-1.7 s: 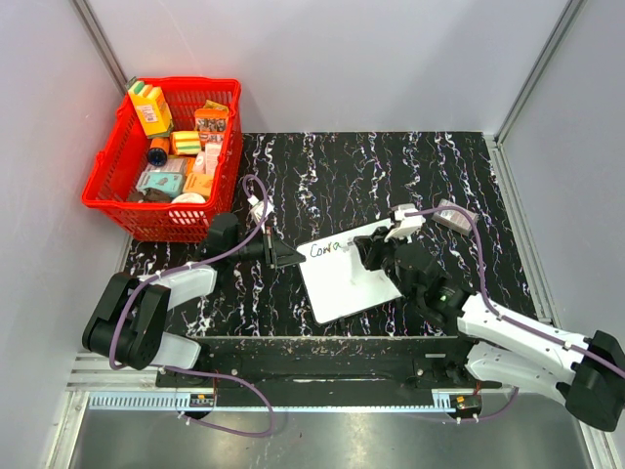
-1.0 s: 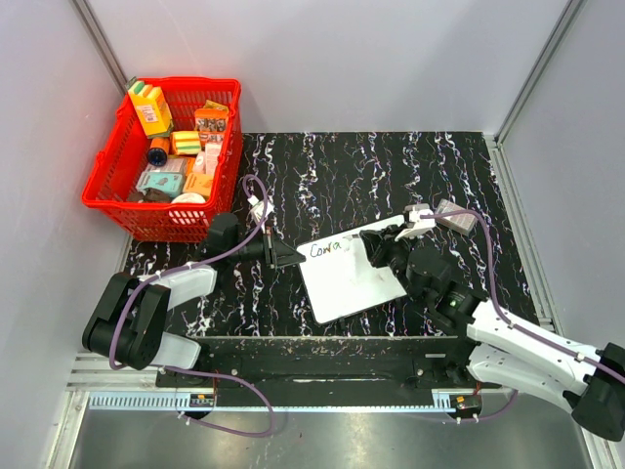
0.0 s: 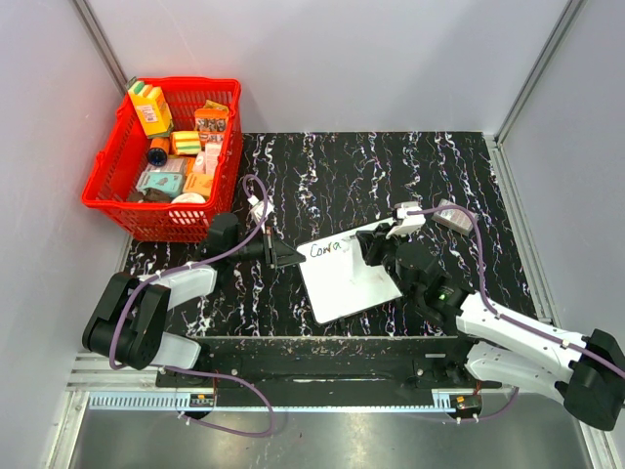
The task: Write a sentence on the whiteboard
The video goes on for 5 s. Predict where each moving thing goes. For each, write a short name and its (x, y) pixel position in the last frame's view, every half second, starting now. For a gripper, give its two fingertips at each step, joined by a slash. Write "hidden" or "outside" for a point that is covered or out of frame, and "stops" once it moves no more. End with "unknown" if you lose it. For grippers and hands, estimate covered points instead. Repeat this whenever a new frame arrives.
whiteboard marker: (360, 234) (360, 239) (362, 240) (363, 240) (363, 240) (363, 240) (363, 244) (361, 247) (367, 238) (367, 232) (365, 233)
right gripper: (356, 232)/(358, 237) (356, 236)/(358, 242) (358, 238)/(360, 243) (359, 237)/(361, 243) (359, 237)/(361, 243) (359, 237)/(361, 243) (359, 241)/(361, 247) (357, 244)/(358, 250) (365, 235)/(366, 241) (364, 229)/(365, 235) (361, 230)/(362, 236)

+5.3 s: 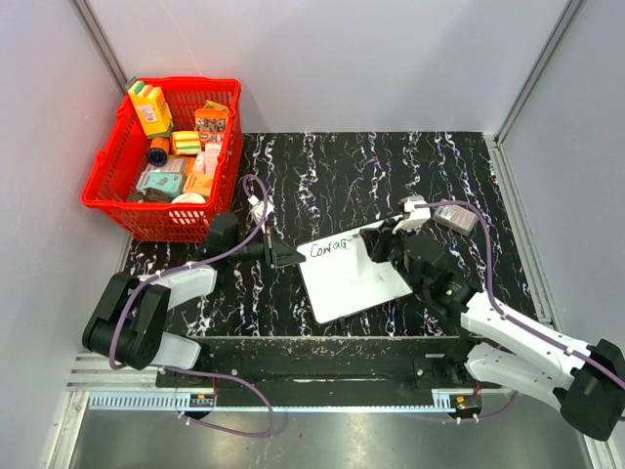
whiteboard marker: (364, 234) (364, 234) (368, 237) (367, 237) (368, 236) (369, 233) (370, 234) (370, 236) (371, 238) (374, 237) (377, 235)
right gripper: (360, 231)/(361, 236) (360, 232)/(361, 237) (365, 234)/(366, 240) (363, 234)/(364, 240) (365, 233)/(366, 238) (365, 230)/(366, 236) (366, 231)/(367, 237) (367, 233)/(367, 239) (367, 235)/(368, 241) (371, 234)/(372, 239) (375, 232)/(375, 237)

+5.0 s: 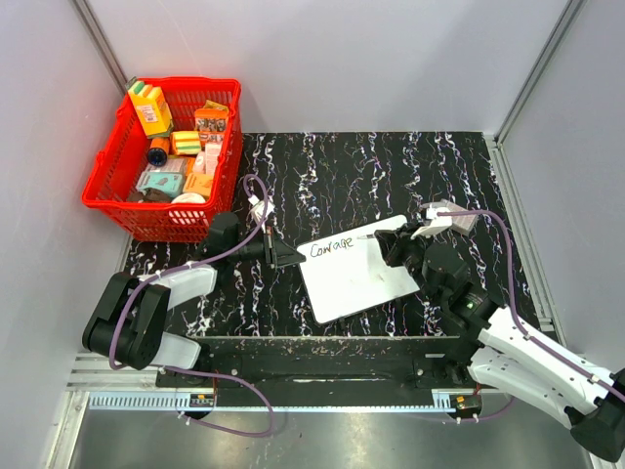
whiteboard marker: (377, 235) (376, 237) (374, 233) (390, 219) (392, 222) (392, 225) (386, 227) (381, 226) (380, 226) (384, 224) (388, 224)
right gripper: (375, 232)/(375, 237) (373, 233)/(374, 239) (371, 230)/(372, 236) (387, 215)/(388, 221) (389, 219)/(390, 225) (389, 221)/(390, 227) (382, 224)/(384, 230) (377, 223)/(379, 229) (376, 223)/(378, 229) (381, 221)/(382, 227) (385, 221)/(386, 227)

